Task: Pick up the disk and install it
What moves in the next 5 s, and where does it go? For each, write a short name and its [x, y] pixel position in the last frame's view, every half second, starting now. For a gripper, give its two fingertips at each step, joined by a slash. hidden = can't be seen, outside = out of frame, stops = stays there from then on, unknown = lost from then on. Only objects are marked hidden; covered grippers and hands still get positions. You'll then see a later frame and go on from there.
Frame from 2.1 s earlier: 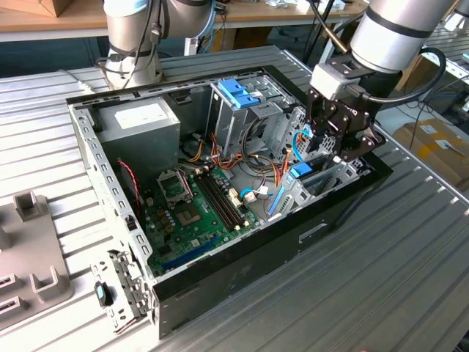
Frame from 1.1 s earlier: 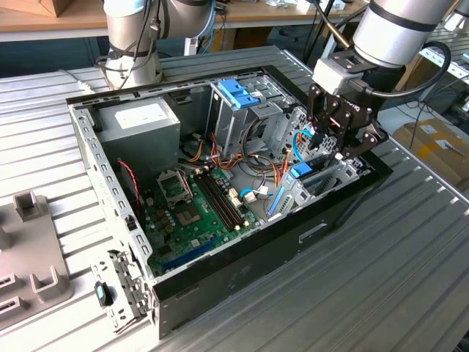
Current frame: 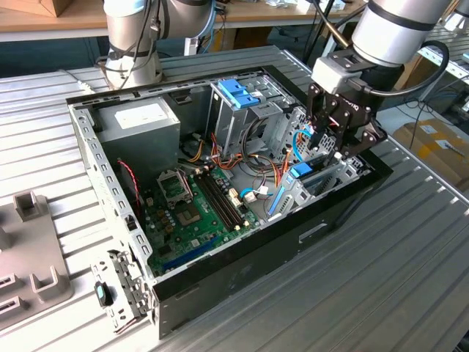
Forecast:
black two-finger gripper: [309, 149]/[324, 166] [309, 148]/[323, 166] [309, 146]/[324, 164] [311, 144]/[326, 162] [311, 142]/[327, 160] [312, 140]/[327, 158] [312, 138]/[327, 157] [311, 138]/[326, 156] stops

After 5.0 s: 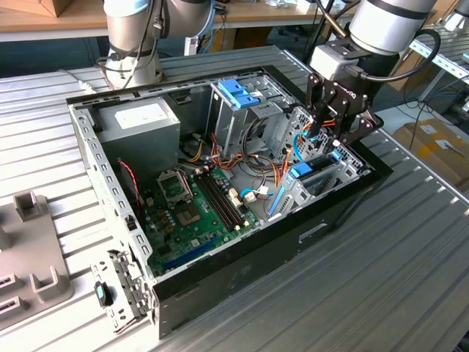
black two-finger gripper: [309, 137]/[323, 154] [309, 137]/[323, 154] [309, 137]/[324, 154] [311, 136]/[325, 153] [311, 137]/[326, 154] [312, 138]/[326, 153] [313, 141]/[323, 152] [316, 145]/[321, 151] stops

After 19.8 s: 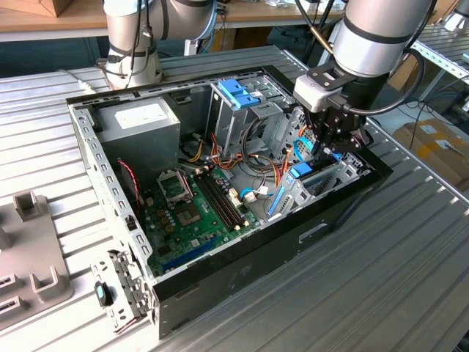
black two-finger gripper: [312, 157]/[315, 161] [312, 157]/[315, 161] [312, 157]/[315, 162] [311, 158]/[314, 163] [309, 157]/[316, 165] [307, 155]/[317, 167] [305, 153]/[319, 170] [303, 151]/[320, 172] [301, 148]/[322, 174] stops

